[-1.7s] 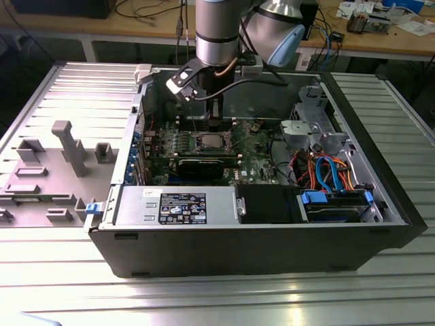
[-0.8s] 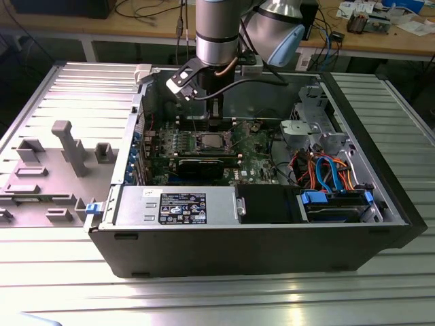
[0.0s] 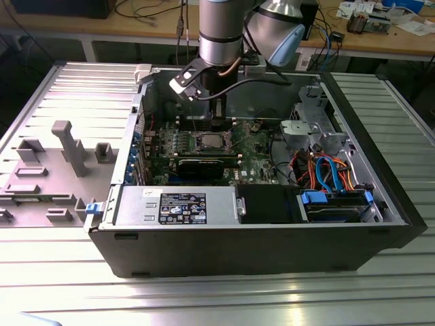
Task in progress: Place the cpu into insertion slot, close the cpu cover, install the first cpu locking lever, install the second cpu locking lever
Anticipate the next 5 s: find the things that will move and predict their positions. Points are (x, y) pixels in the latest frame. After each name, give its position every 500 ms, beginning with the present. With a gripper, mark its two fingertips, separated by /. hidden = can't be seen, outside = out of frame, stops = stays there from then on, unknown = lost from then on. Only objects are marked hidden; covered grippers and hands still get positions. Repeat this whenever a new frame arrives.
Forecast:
gripper: (216, 130)/(216, 130) (216, 126)/(216, 126) (217, 122)/(217, 121) (217, 121)/(217, 121) (217, 121)/(217, 121) (219, 121)/(219, 121) (220, 121)/(220, 121) (220, 121)/(220, 121) (220, 119)/(220, 119) (223, 119)/(223, 119) (225, 119)/(225, 119)

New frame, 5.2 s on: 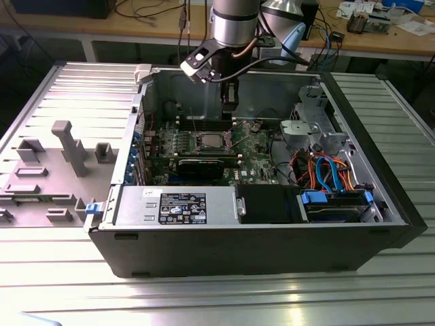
gripper: (226, 119)/(226, 119) (227, 119)/(227, 119) (228, 119)/(228, 119) (229, 119)/(229, 119) (229, 119)/(229, 119) (229, 119)/(229, 119) (230, 119)/(230, 119) (232, 119)/(232, 119) stops

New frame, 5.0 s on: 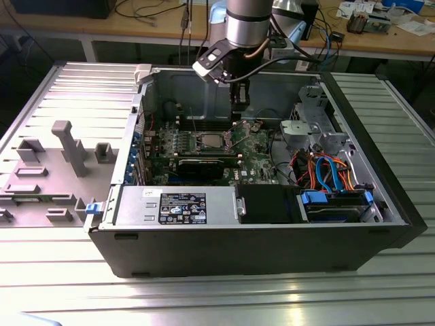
gripper: (235, 119)/(235, 119) (236, 119)/(236, 119) (237, 119)/(237, 119) (243, 120)/(243, 120) (251, 121)/(251, 121) (256, 123)/(256, 122) (258, 125)/(258, 125) (257, 129)/(257, 129) (254, 129)/(254, 129) stops

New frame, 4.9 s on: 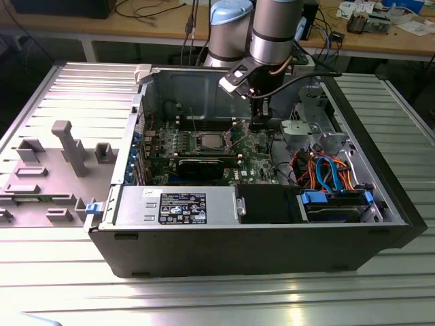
gripper: (254, 129)/(254, 129) (253, 129)/(253, 129) (250, 129)/(250, 129) (249, 129)/(249, 129) (248, 129)/(248, 129) (246, 129)/(246, 129) (245, 129)/(245, 129) (244, 129)/(244, 129) stops

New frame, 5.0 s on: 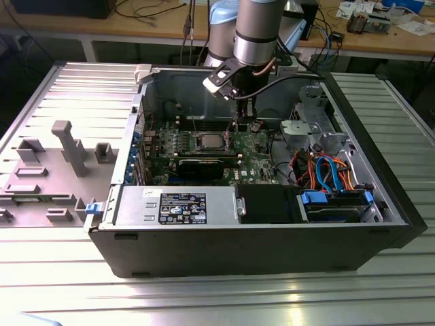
metal CPU socket cover: (232, 130) (231, 130) (230, 130) (229, 130) (228, 130) (227, 129) (218, 136) (213, 140) stops
gripper: (241, 130)/(241, 130) (240, 130)/(240, 130) (238, 130)/(238, 130) (237, 130)/(236, 130) (235, 130)/(235, 130) (234, 130)/(234, 130) (232, 130)/(232, 130) (231, 130)/(231, 130) (229, 130)/(229, 130) stops

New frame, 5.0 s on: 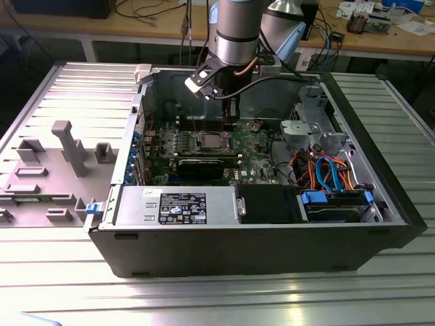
gripper: (227, 130)/(227, 130) (227, 130)/(227, 130) (226, 130)/(226, 130) (223, 130)/(223, 130) (221, 130)/(221, 130) (220, 130)/(220, 130) (217, 132)/(217, 131) (212, 133)/(212, 132) (208, 134)/(208, 134) (206, 136)/(206, 136) (203, 138)/(203, 137)

